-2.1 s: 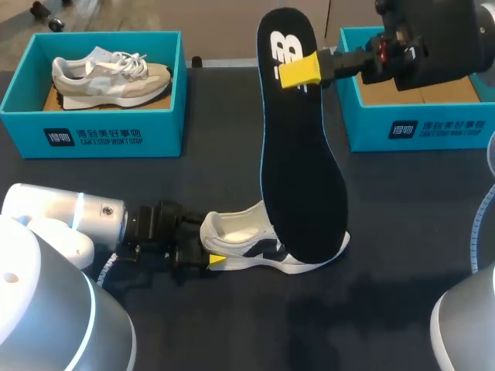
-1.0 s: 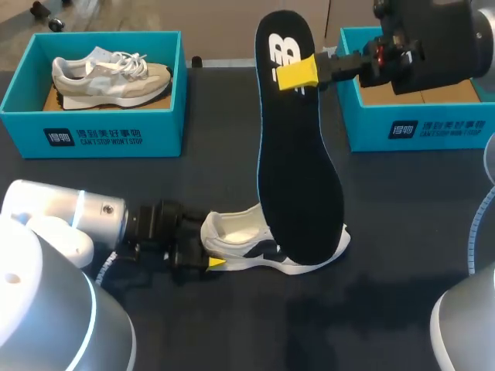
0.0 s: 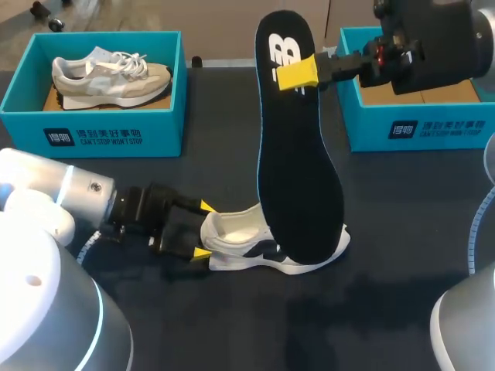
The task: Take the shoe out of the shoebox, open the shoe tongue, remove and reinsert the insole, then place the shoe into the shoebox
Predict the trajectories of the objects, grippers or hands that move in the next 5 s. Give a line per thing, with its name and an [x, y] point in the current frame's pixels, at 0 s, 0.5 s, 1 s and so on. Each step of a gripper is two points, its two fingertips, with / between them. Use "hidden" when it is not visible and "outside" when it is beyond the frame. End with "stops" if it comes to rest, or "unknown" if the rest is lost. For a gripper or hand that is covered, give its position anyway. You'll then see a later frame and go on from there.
robot's left gripper: [214, 217]/[210, 253] [213, 213]/[210, 249] [209, 202]/[209, 239] [207, 198]/[206, 234] [207, 195]/[205, 231] [206, 194]/[205, 231] [204, 196]/[202, 233] [202, 192]/[197, 230] [209, 189]/[206, 227] [213, 189]/[211, 226] [214, 189]/[213, 226]

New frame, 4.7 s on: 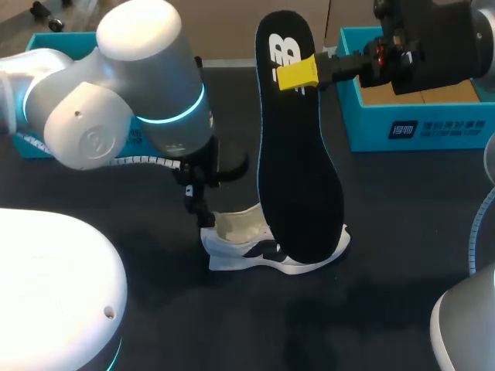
white sneaker with black logo: [273, 240] [273, 240] [273, 240] [273, 240] [273, 240] [273, 240] [273, 240] [273, 240] [273, 240] [271, 240] [258, 232]
robot's left gripper: [214, 189]/[212, 226] [214, 189]/[212, 226] [222, 206]/[222, 244] [223, 203]/[224, 241] [228, 203]/[229, 239] [232, 199]/[233, 236] [246, 187]/[248, 223] [257, 194]/[258, 227] [263, 209]/[263, 225] [262, 225]/[262, 226] [253, 215]/[252, 216]

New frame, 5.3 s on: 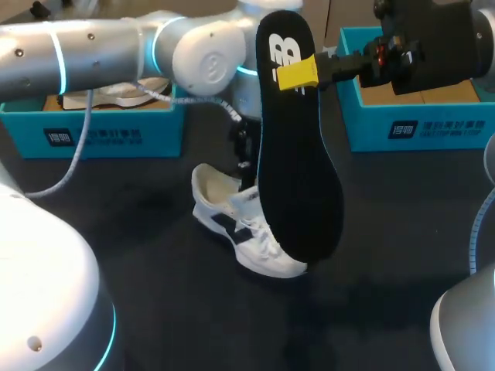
white sneaker with black logo: [249, 225] [246, 217] [248, 220] [264, 232] [275, 239] stops
black and blue insole: [296, 144] [296, 144] [296, 144] [296, 144] [296, 144] [296, 144] [299, 134] [320, 110] [350, 88] [361, 70] [341, 83]
robot's left gripper: [250, 208]/[249, 208] [251, 202]/[249, 202] [254, 204]/[252, 204] [270, 216]/[268, 216] [280, 224]/[279, 224] [294, 225]/[277, 223] [314, 184]/[272, 184] [318, 157]/[273, 161] [307, 117]/[262, 128] [287, 70]/[245, 85] [277, 66]/[236, 77]
robot's right gripper: [278, 81]/[278, 82] [278, 81]/[278, 82] [278, 81]/[278, 82] [278, 81]/[278, 82] [278, 81]/[278, 82] [278, 81]/[278, 82] [279, 79]/[279, 80] [314, 43]/[314, 44] [352, 21]/[352, 22] [368, 4]/[367, 5] [351, 21]/[351, 22]

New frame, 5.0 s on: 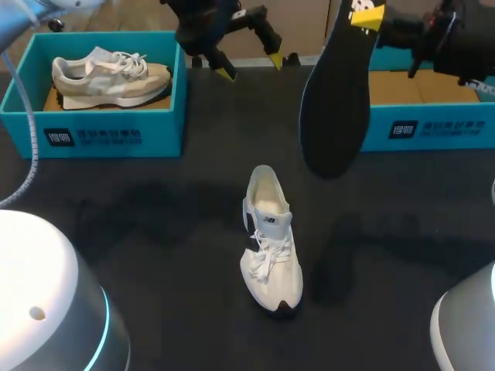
black and blue insole: [341, 83] [346, 78] [345, 75] [337, 76] [328, 76] [320, 76] [310, 75] [297, 75] [292, 78] [292, 73] [276, 72]
robot's left gripper: [277, 66]/[236, 77] [278, 65]/[237, 76] [285, 53]/[252, 75] [286, 47]/[262, 79] [283, 34]/[266, 74] [284, 35]/[268, 77] [288, 38]/[277, 80] [286, 46]/[280, 84] [286, 57]/[285, 68] [288, 61]/[288, 64] [274, 60]/[274, 63]
robot's right gripper: [351, 21]/[351, 22] [355, 20]/[355, 21] [357, 4]/[357, 6] [343, 5]/[343, 6] [332, 27]/[331, 28] [329, 30]/[329, 31] [311, 33]/[311, 34] [295, 32]/[295, 33] [286, 38]/[286, 39] [297, 30]/[296, 54] [314, 20]/[315, 70]

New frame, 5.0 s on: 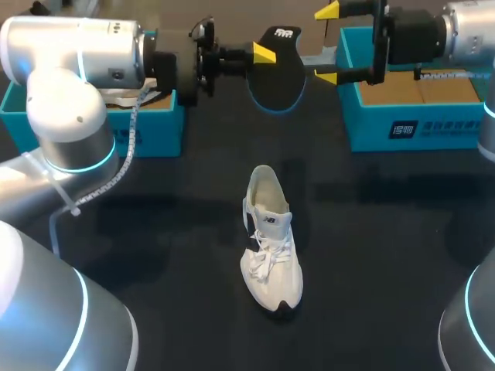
black and blue insole: [276, 72] [275, 72] [270, 73] [269, 76] [269, 78] [269, 79] [273, 74] [275, 70] [276, 74] [277, 77] [276, 84]
robot's left gripper: [274, 60]/[274, 63] [272, 61]/[272, 64] [267, 62]/[267, 65] [267, 68]/[267, 71] [267, 64]/[266, 67] [267, 68]/[267, 71] [271, 73]/[271, 77] [270, 72]/[270, 75] [269, 72]/[269, 74] [272, 70]/[272, 70] [271, 71]/[271, 70]
robot's right gripper: [314, 20]/[315, 70] [317, 25]/[317, 72] [343, 30]/[340, 73] [365, 35]/[360, 78] stops

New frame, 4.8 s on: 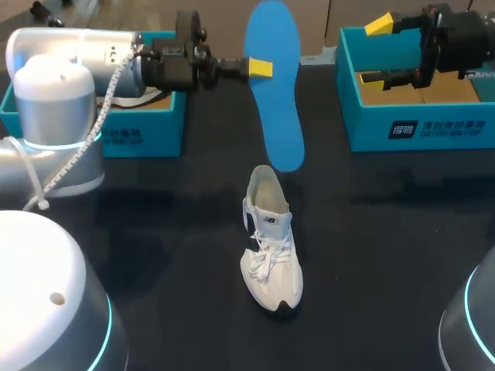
black and blue insole: [276, 83] [277, 86] [284, 89] [290, 93] stops
robot's left gripper: [271, 71]/[271, 70] [272, 71]/[272, 69] [278, 74]/[278, 72] [286, 77]/[286, 74] stops
robot's right gripper: [365, 35]/[361, 78] [365, 35]/[361, 78] [356, 37]/[358, 78] [345, 27]/[360, 68] [334, 17]/[363, 57] [313, 13]/[356, 45] [309, 15]/[357, 35] [297, 27]/[351, 32] [273, 42]/[327, 44] [270, 41]/[325, 43] [272, 36]/[326, 40]

